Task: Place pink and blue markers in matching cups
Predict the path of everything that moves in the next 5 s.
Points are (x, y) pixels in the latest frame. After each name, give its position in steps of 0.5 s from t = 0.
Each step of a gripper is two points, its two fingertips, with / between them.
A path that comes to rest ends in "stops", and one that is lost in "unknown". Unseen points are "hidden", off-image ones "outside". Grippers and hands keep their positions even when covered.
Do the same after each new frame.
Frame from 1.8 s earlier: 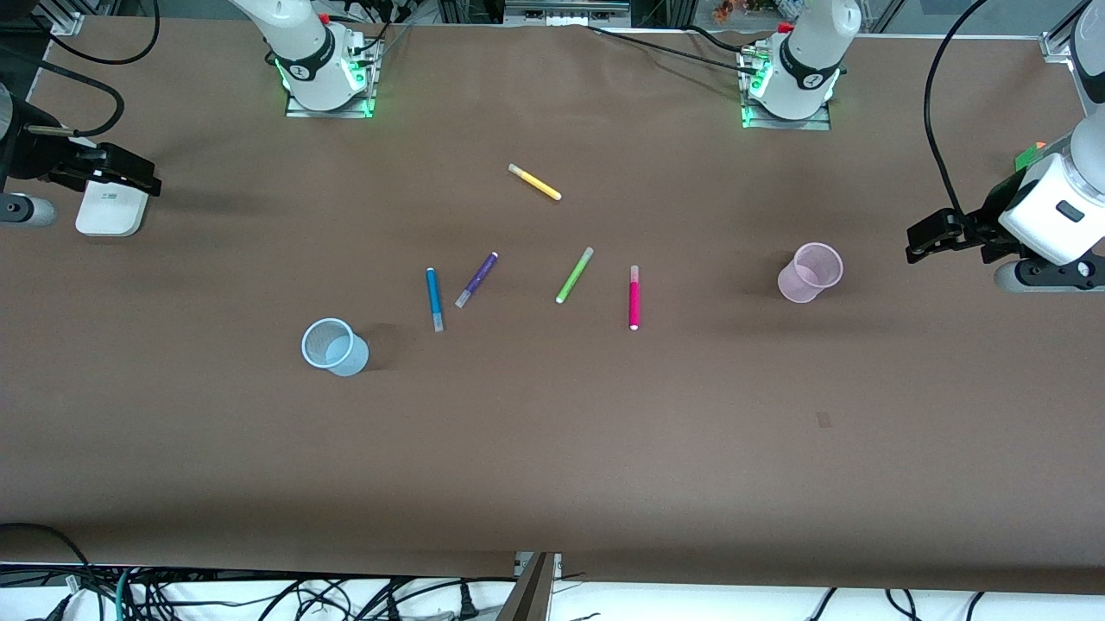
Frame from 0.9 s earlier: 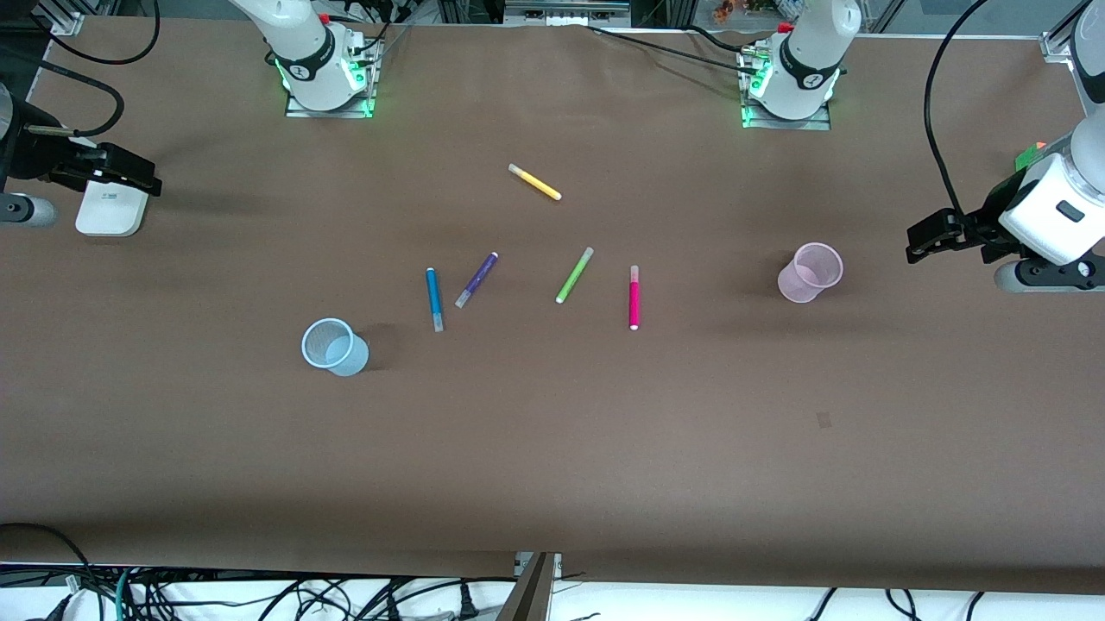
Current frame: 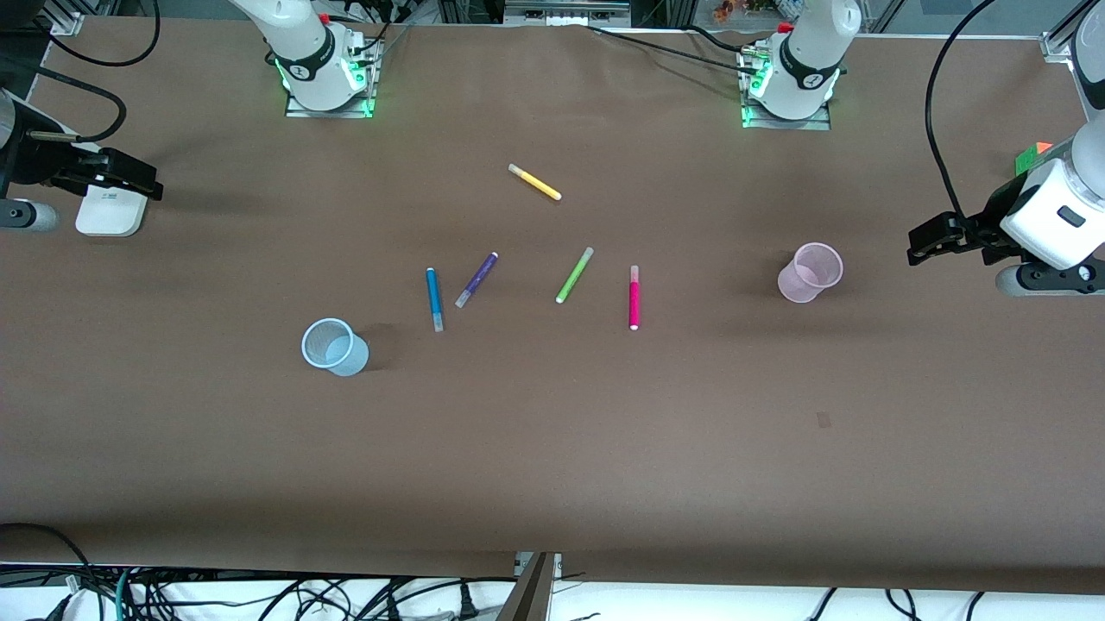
robot's left gripper: (912, 257)/(981, 257) (911, 258)/(980, 257) (911, 259)/(979, 258) (906, 259)/(974, 258) (826, 258)/(892, 258) (728, 293)/(786, 291) (657, 314)/(708, 314) (624, 308)/(670, 308) (616, 295)/(660, 296) (621, 296)/(651, 297) (629, 299)/(637, 299)
robot's right gripper: (89, 189)/(157, 194) (89, 191)/(157, 195) (105, 202)/(172, 206) (162, 229)/(226, 227) (306, 282)/(364, 277) (361, 316)/(413, 309) (397, 330)/(444, 322) (407, 332)/(452, 323) (408, 329)/(451, 320) (420, 327)/(442, 322) (431, 324)/(439, 323)

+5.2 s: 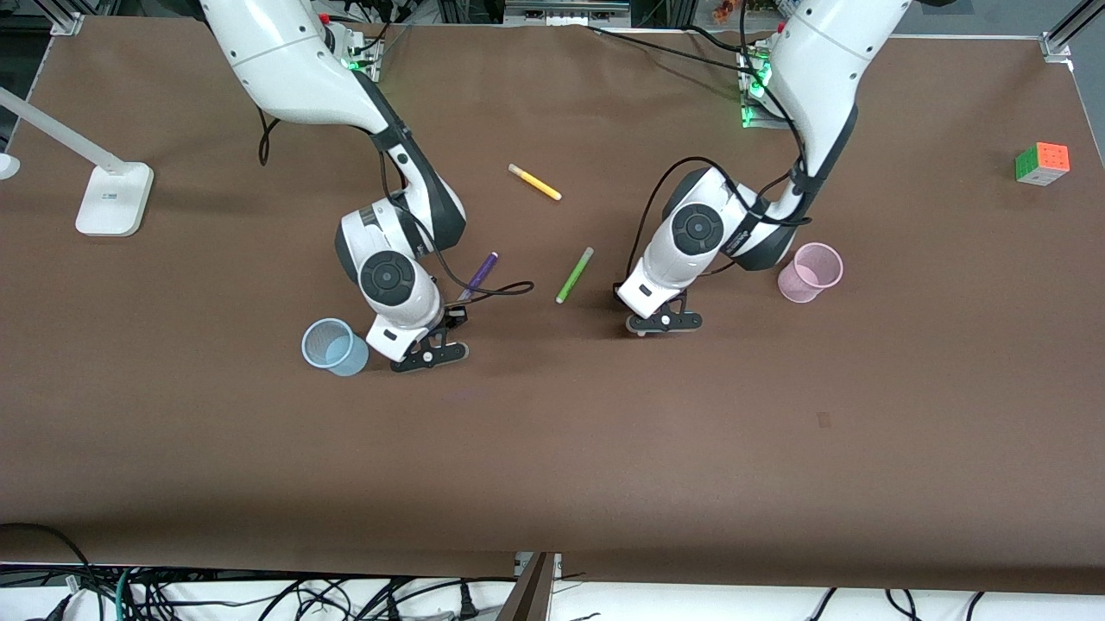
robot's left gripper: (632, 304)/(640, 304) (705, 286)/(715, 286) (806, 276)/(817, 279) (823, 275)/(832, 281) (814, 276)/(821, 284) (813, 271)/(818, 279) (801, 281)/(806, 291) (803, 266)/(823, 305) (835, 255)/(864, 295) (858, 236)/(912, 256) (856, 219)/(921, 226)
robot's right gripper: (433, 332)/(441, 330) (412, 350)/(420, 345) (387, 356)/(394, 348) (365, 362)/(370, 353) (358, 361)/(361, 352) (350, 354)/(352, 345) (342, 343)/(343, 335) (329, 357)/(338, 320) (295, 358)/(321, 318) (241, 325)/(284, 303) (191, 278)/(250, 269)

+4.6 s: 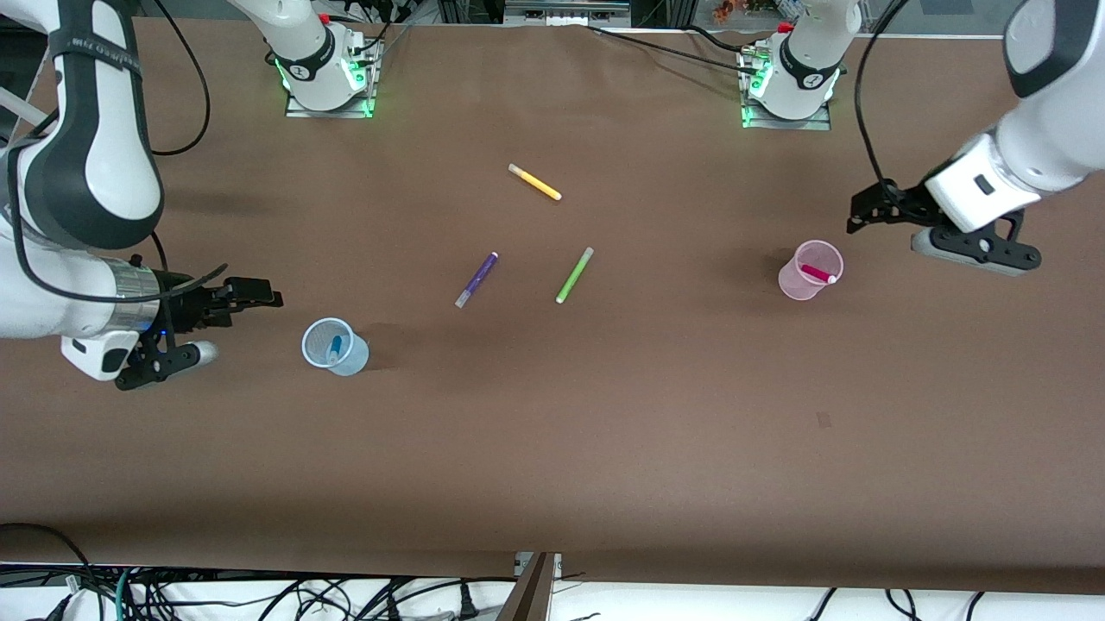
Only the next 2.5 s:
robot's left gripper: (850, 227)/(909, 242) (862, 223)/(930, 231) (865, 232)/(933, 238) (848, 229)/(917, 236) (848, 230)/(920, 236) (866, 230)/(936, 234)
robot's right gripper: (231, 318)/(278, 300) (182, 262)/(244, 254) (133, 214)/(199, 209) (92, 194)/(161, 192) stops

